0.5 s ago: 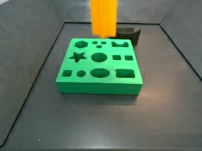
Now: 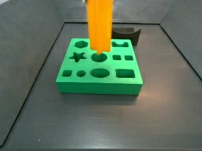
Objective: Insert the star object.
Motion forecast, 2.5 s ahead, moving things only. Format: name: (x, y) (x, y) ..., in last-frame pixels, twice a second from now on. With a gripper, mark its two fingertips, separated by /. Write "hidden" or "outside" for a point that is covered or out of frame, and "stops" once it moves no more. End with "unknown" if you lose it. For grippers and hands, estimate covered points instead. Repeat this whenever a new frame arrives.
orange star-shaped peg: (100, 20) (93, 25) (87, 30) (78, 33) (72, 31) (76, 33)
robot gripper: (85, 3)/(114, 3) (79, 14)/(105, 13) (74, 21)/(98, 20) (65, 24)/(88, 23) (60, 23)/(81, 21) (63, 26)/(86, 23)

